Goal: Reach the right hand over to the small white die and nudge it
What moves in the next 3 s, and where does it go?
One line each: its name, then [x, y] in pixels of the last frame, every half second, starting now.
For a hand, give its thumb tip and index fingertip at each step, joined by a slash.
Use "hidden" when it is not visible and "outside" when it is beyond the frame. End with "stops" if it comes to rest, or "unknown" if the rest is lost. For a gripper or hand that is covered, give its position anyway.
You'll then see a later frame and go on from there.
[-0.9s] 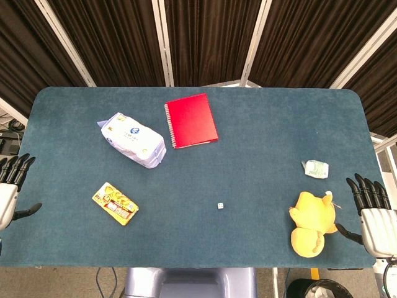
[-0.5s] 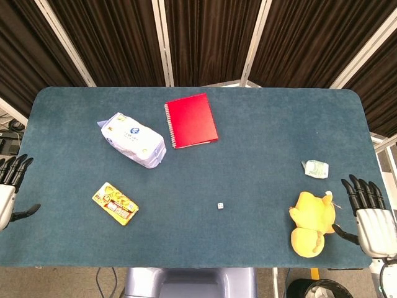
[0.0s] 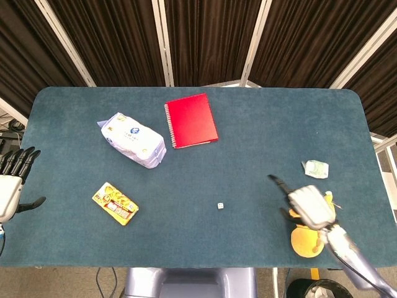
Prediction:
right robot hand: [281, 209]/[269, 176] [240, 219]/[220, 195] [237, 223]/[218, 202] [239, 226]/[220, 206] [238, 228]/[219, 208] [239, 233]/[220, 212] [240, 237]/[220, 215]

